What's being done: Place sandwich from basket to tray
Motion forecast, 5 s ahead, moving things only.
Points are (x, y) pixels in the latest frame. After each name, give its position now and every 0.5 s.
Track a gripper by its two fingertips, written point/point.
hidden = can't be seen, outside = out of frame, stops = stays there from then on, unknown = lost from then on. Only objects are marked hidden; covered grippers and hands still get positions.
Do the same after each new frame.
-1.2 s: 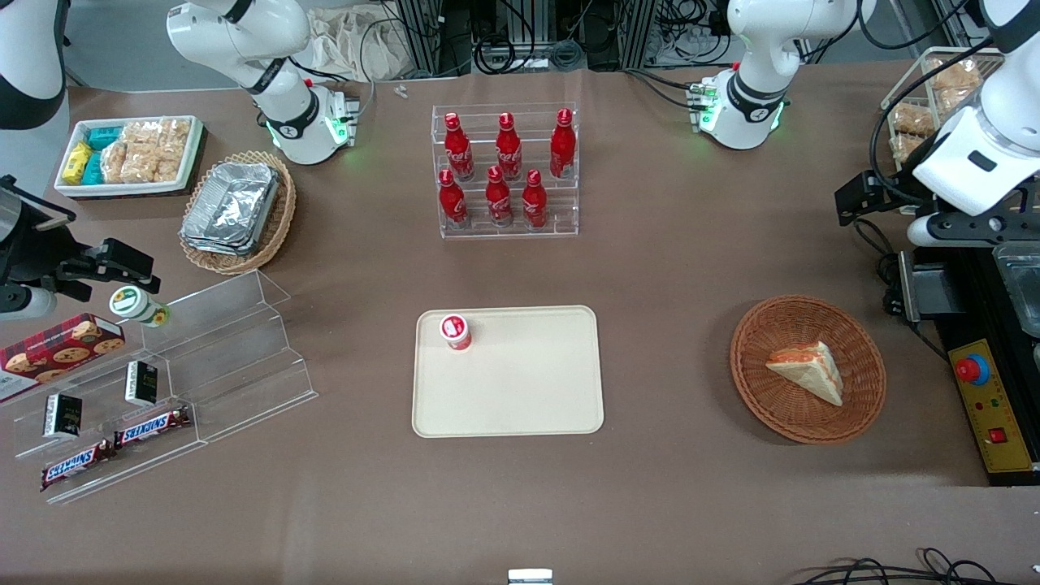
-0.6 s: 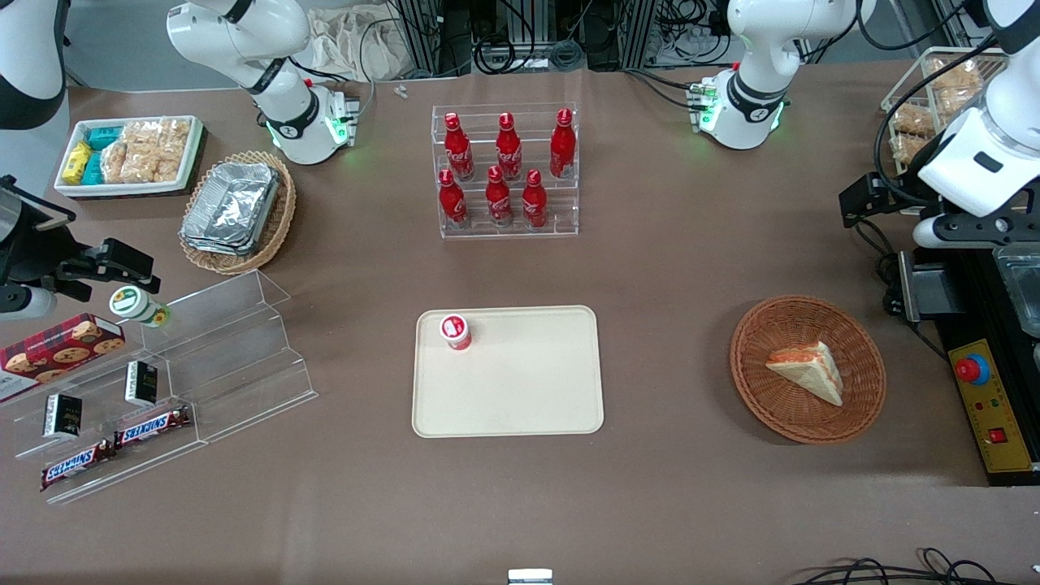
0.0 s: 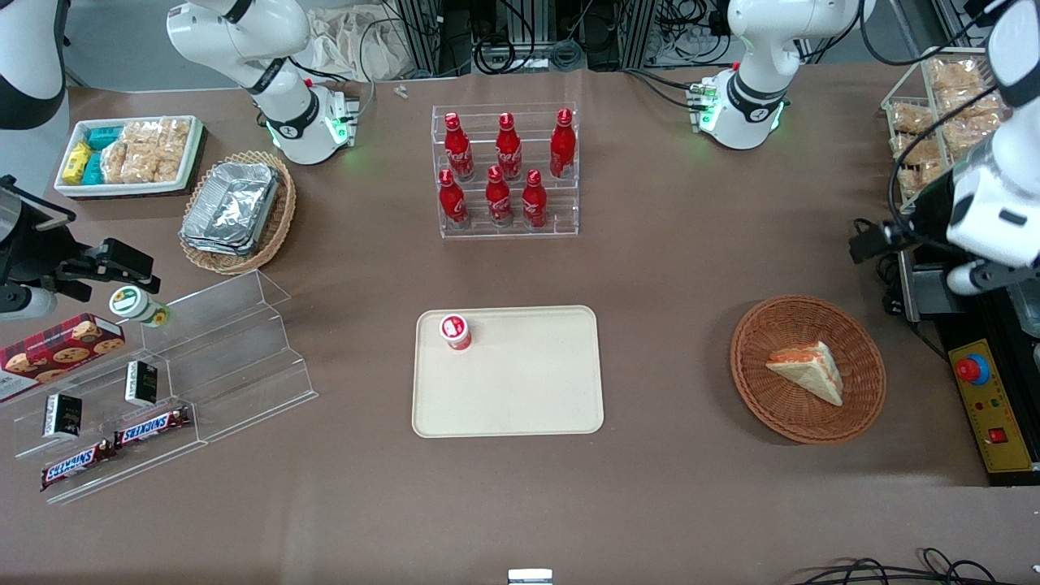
triangular sandwich: (811, 369) (811, 369) (811, 369) (811, 369) (809, 370) (788, 349) (729, 337) (619, 351) (580, 368) (575, 372) (572, 374)
gripper: (853, 263)/(913, 245) (846, 332)/(883, 294) (829, 375)/(848, 331) (809, 384)/(823, 342) (804, 375)/(813, 348) (832, 343)/(841, 328) (722, 317)/(733, 312) (601, 312)/(611, 313) (575, 350)/(585, 350) (563, 360)/(587, 359) (572, 376)/(621, 369)

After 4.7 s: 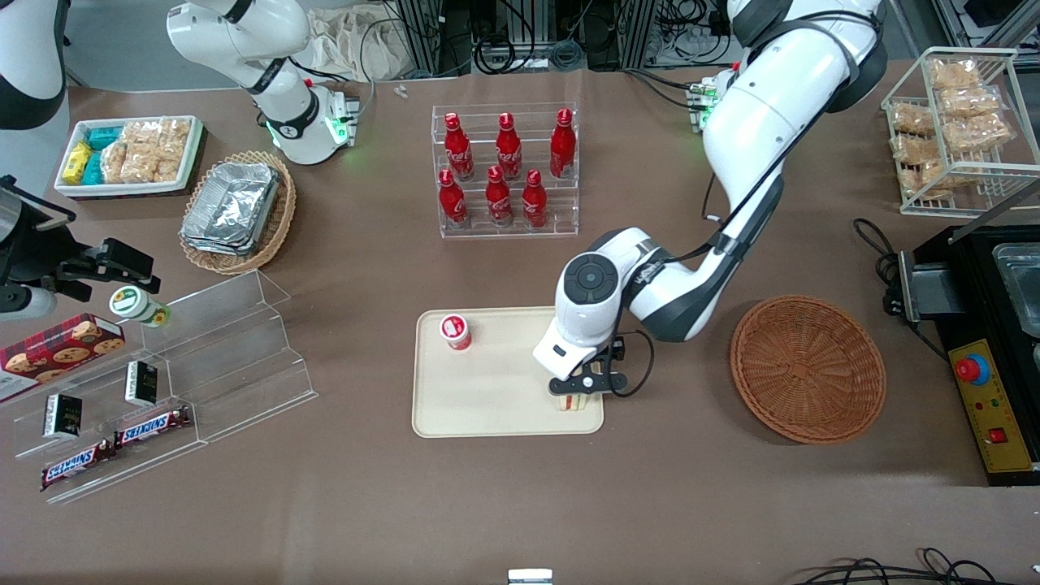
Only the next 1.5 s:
gripper: (559, 369)/(599, 366) (607, 361)/(661, 349) (691, 309)/(751, 305) (817, 237)/(885, 237)

